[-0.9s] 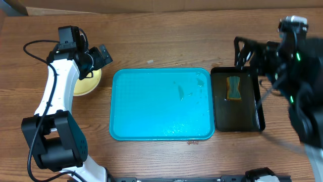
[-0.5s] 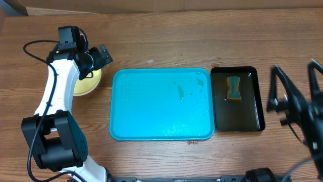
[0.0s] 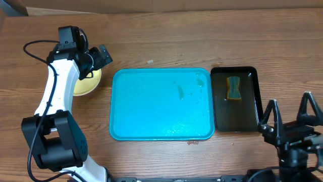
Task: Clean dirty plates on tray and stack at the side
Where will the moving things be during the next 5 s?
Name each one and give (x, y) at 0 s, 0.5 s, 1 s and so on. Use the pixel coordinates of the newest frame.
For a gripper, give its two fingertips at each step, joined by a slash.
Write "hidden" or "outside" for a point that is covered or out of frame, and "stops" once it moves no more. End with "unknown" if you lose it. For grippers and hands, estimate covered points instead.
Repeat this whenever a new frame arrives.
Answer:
robot's left gripper: (90, 69)/(110, 57) (90, 69)/(110, 57) (90, 69)/(110, 57) (90, 69)/(110, 57) (90, 69)/(110, 57) (90, 69)/(110, 57) (90, 69)/(109, 57) (69, 52)/(93, 39) (62, 79)/(90, 69) (80, 106)/(105, 101) (68, 100)/(97, 100)
robot's right gripper: (272, 98)/(304, 92) (257, 101)/(285, 94) (238, 101)/(264, 100) (235, 104)/(263, 100) stops

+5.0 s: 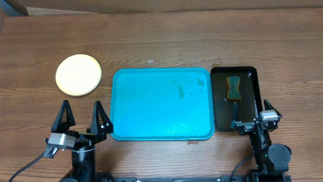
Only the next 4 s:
robot's left gripper: (68, 100)/(97, 100) (80, 100)/(105, 99) (89, 108)/(115, 106) stops

